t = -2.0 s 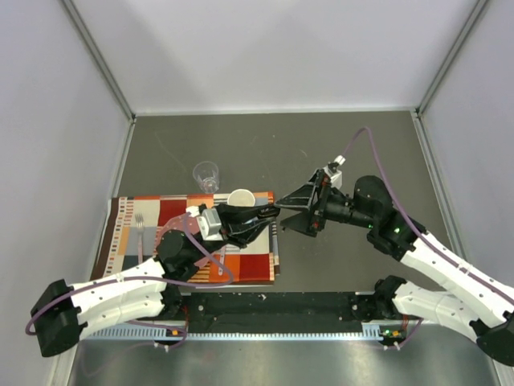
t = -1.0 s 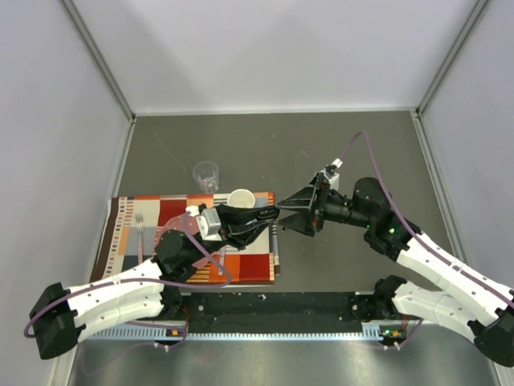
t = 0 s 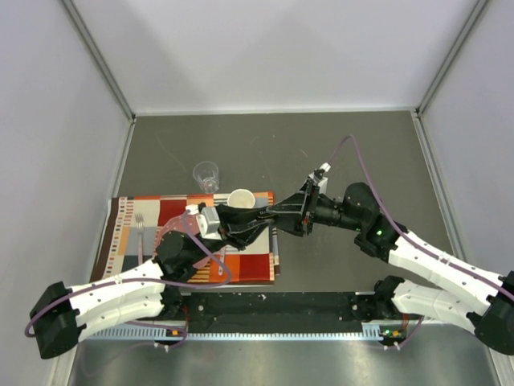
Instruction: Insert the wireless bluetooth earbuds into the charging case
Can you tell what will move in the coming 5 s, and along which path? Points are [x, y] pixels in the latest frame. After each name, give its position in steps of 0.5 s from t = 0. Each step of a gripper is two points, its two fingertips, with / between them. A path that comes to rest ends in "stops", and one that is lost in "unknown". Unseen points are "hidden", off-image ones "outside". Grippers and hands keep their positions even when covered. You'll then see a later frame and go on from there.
black charging case with gold rim: [267, 213] [267, 214] [269, 215] [273, 220] [274, 220] [273, 221] [270, 223] [263, 219] [254, 221] [249, 226] [246, 229]
robot's left gripper: [269, 210]/[273, 218] [272, 211]/[275, 218] [274, 212]/[277, 219] [275, 218]/[278, 225] [276, 219]/[278, 226] [275, 221]/[277, 228] [273, 224]/[275, 232] [266, 220]/[269, 227] [256, 223]/[259, 231] [252, 228]/[254, 235] [248, 231]/[251, 238]
robot's right gripper: [267, 211]/[268, 221] [269, 212]/[270, 221] [271, 213]/[272, 221] [276, 215]/[281, 224] [278, 224]/[285, 231] [277, 221]/[284, 229] [273, 212]/[279, 223] [289, 209]/[294, 217] [305, 220]/[317, 224] [302, 218]/[314, 218] [296, 219]/[307, 218]

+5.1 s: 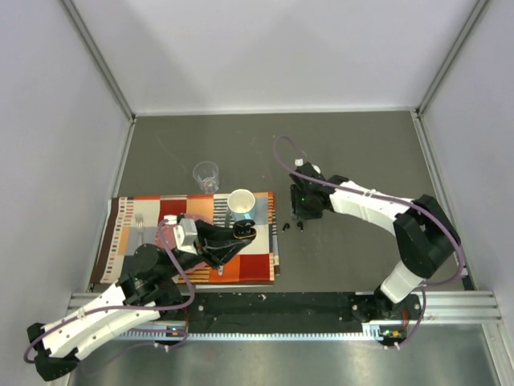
black earbud: [300, 225] [300, 225] [301, 226] [302, 226] [301, 225] [300, 223] hidden [282, 201] [259, 210] [250, 218] [247, 220]
robot's right gripper: [294, 218]/[305, 218] [296, 221]/[305, 221] [297, 223]/[304, 223] [299, 223]/[304, 223] [300, 223]/[303, 223] [296, 210]/[300, 210] [303, 196]/[306, 196] [286, 196]/[290, 195] [260, 207]/[263, 205] [252, 217]/[255, 215] [250, 217]/[254, 215]

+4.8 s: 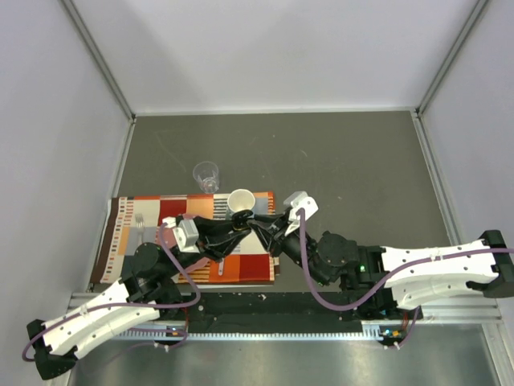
robot's right gripper: [251, 219]/[254, 216] [251, 215]/[254, 212] [249, 214]/[252, 212] [250, 216]/[253, 213] [250, 221]/[253, 218] [251, 222]/[254, 219] [249, 225]/[252, 222] [239, 237]/[260, 218] [264, 207]/[281, 198] [246, 226]/[262, 225] [241, 230]/[250, 232]

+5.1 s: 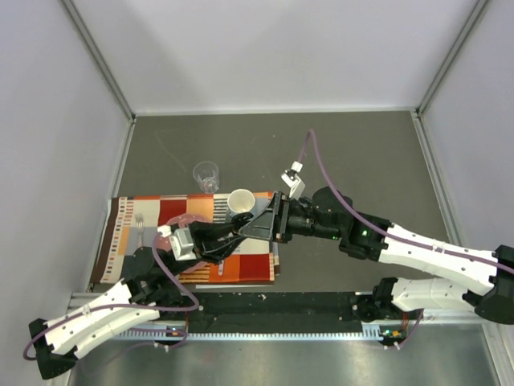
robot's right gripper: [241, 231]/[247, 233] [240, 226]/[247, 229] [241, 225]/[245, 227] [241, 226]/[246, 225] [241, 226]/[249, 223] [244, 221]/[253, 218] [243, 224]/[252, 220] [241, 226]/[248, 224] stops

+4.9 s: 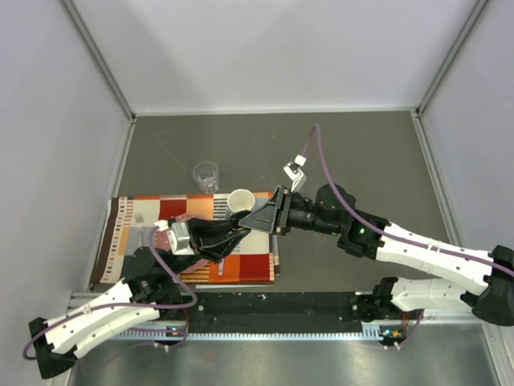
robot's right gripper: [240, 223]/[244, 224] [240, 223]/[244, 223] [239, 225]/[243, 226] [239, 225]/[243, 226] [240, 226]/[244, 226] [241, 225]/[245, 226] [241, 225]/[245, 225] [241, 228]/[251, 228] [278, 215]/[291, 214] [289, 216]/[314, 226] [293, 213]/[320, 222]

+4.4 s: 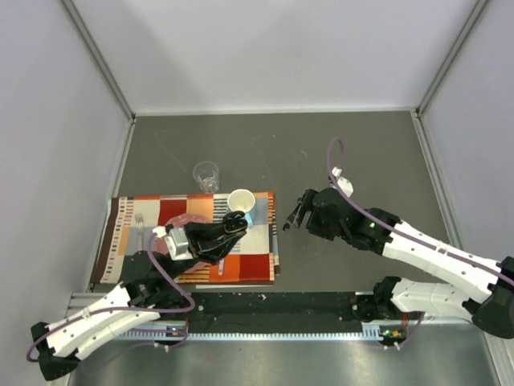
black charging case with gold rim: [234, 222] [232, 223] [230, 223] [228, 224] [225, 224] [226, 224] [225, 223] [224, 222] [224, 221] [224, 221] [230, 219]
black earbud: [239, 224] [237, 225] [235, 226] [232, 226] [230, 226] [230, 226] [230, 225] [229, 224] [229, 224] [229, 224] [235, 222]
black earbud: [286, 227] [286, 227] [286, 227] [286, 227] [286, 227] [286, 227] [286, 227] [286, 227] [286, 227] [295, 222] hidden
robot's left gripper: [241, 222]/[245, 230] [239, 224]/[243, 231] [237, 223]/[241, 231] [233, 223]/[237, 231] [231, 224]/[235, 231] [231, 224]/[236, 231] [231, 223]/[235, 230] [230, 222]/[235, 229] [230, 221]/[235, 229] [230, 221]/[235, 228] [235, 220]/[240, 227]
robot's right gripper: [290, 218]/[311, 226] [293, 212]/[320, 222] [285, 209]/[312, 221] [285, 220]/[300, 229] [284, 222]/[295, 229] [286, 224]/[295, 230] [286, 224]/[293, 228] [287, 225]/[291, 228] [289, 226]/[291, 227] [299, 219]/[301, 220] [304, 196]/[306, 197]

